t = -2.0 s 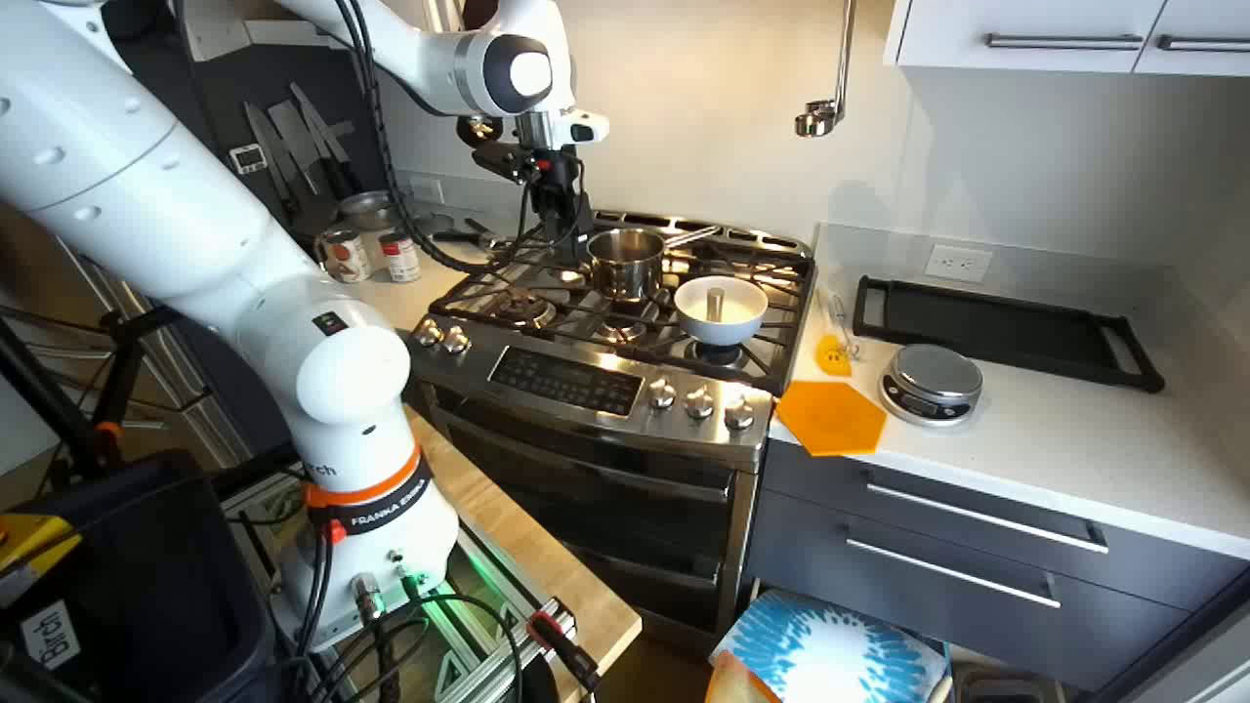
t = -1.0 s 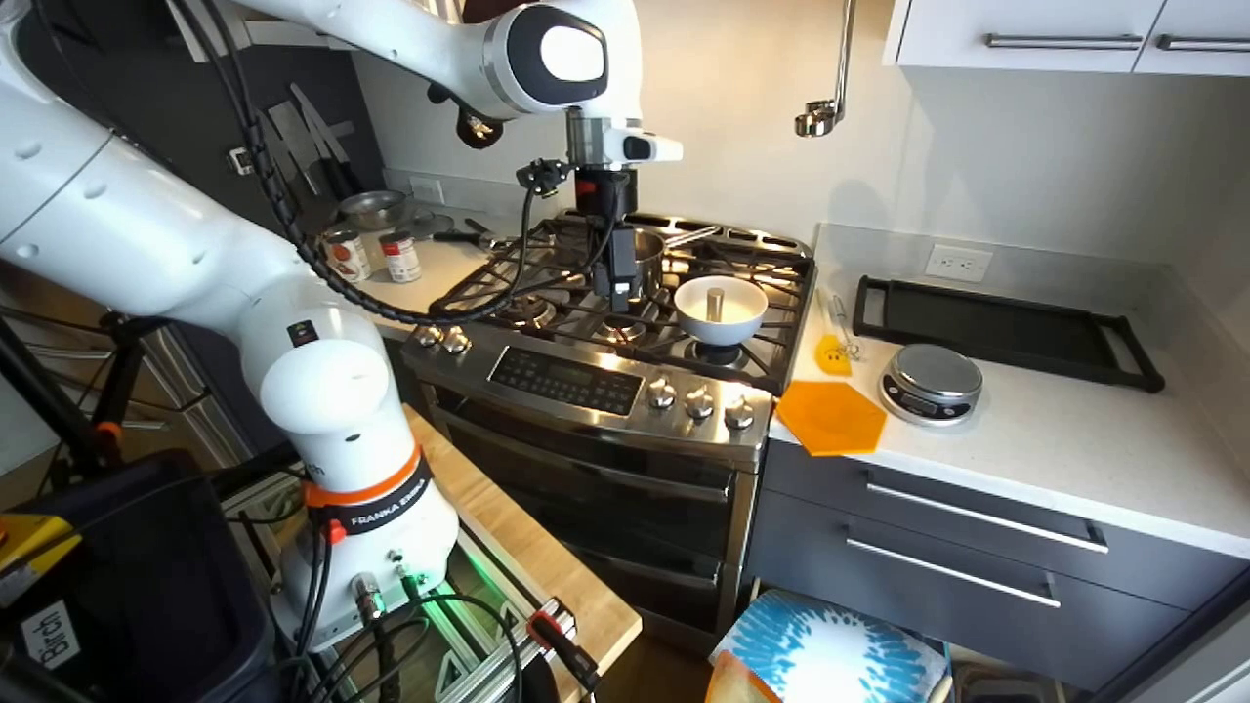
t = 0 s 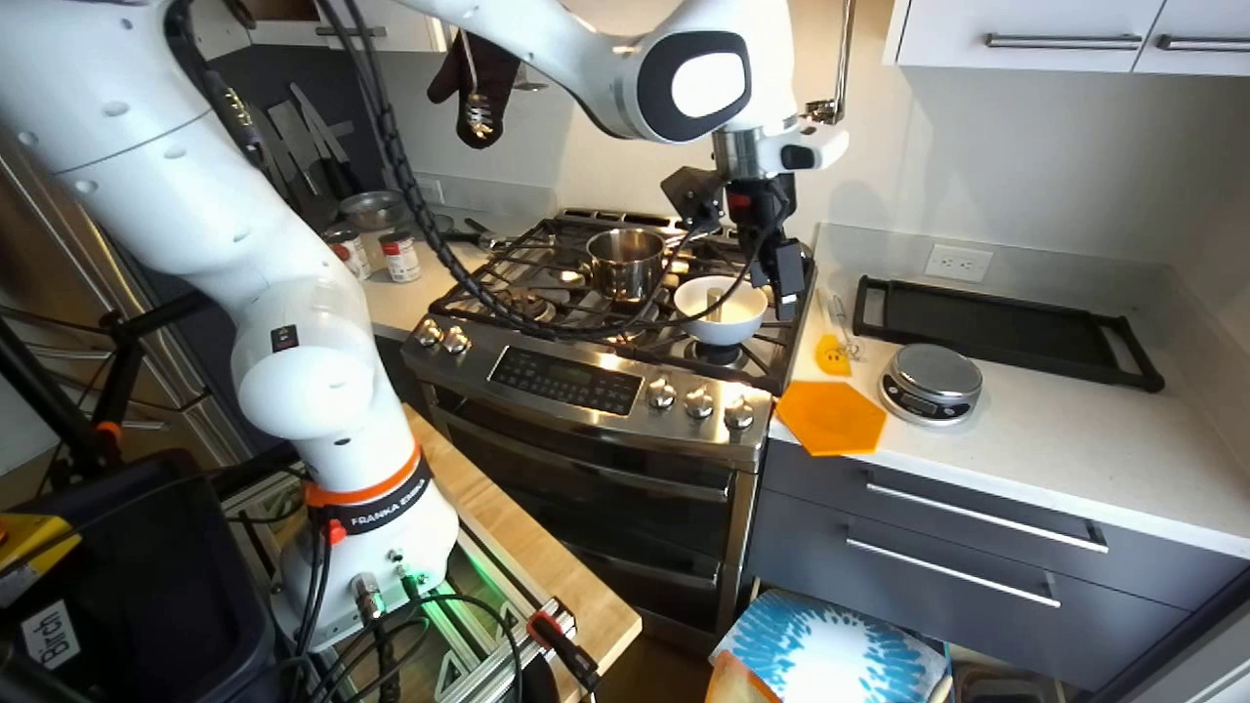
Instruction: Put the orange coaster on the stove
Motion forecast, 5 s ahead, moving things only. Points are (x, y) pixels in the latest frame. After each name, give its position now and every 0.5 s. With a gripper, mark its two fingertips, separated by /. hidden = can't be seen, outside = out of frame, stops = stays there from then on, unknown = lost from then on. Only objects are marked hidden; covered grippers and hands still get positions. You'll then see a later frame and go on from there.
gripper: (788, 317)/(762, 289) (803, 324)/(778, 293) (786, 380)/(750, 348) (833, 417)/(799, 384) (850, 386)/(830, 353) (843, 375)/(827, 344) (825, 379)/(810, 352) (808, 396)/(796, 373) (820, 403)/(807, 380) (818, 398)/(805, 376) (805, 402)/(795, 386)

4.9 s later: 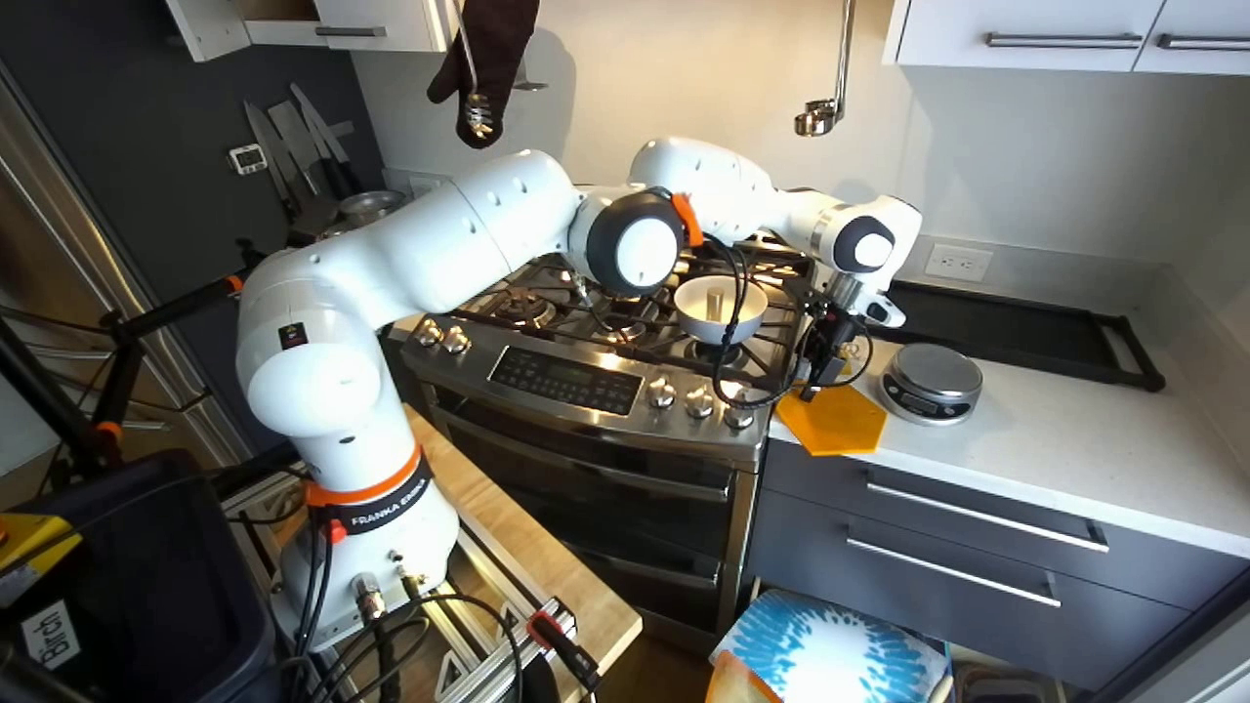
orange hexagonal coaster: (830, 418) (829, 417) (835, 397) (842, 370) (850, 325) (857, 280) (828, 262) (818, 260) (804, 252) (788, 263) (777, 271)
gripper: (806, 401)/(795, 385) (801, 400)/(798, 395) (812, 387)/(811, 384) (837, 340)/(835, 338) (838, 305)/(836, 303) (834, 271)/(831, 268) (801, 259)/(798, 257) (794, 251)/(791, 249) (786, 249)/(783, 247) (769, 257)/(765, 256) (759, 263)/(755, 262)

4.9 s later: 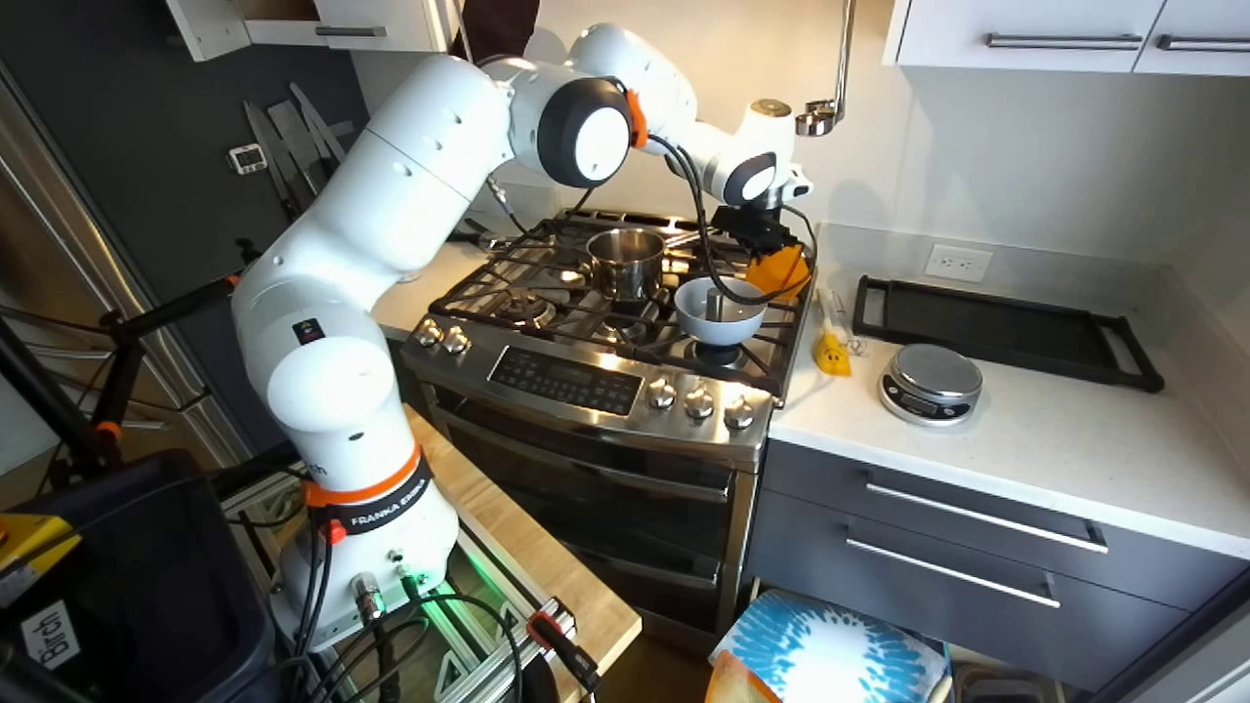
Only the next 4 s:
orange hexagonal coaster: (777, 271) (771, 268) (765, 266) (759, 266) (751, 267) stops
gripper: (760, 263)/(755, 262) (754, 259)/(750, 258) (752, 254)/(748, 253) (737, 262)/(733, 261) (745, 260)/(724, 255) (753, 249)/(716, 240) (756, 251)/(719, 244) (706, 205)/(669, 205) (695, 190)/(662, 187)

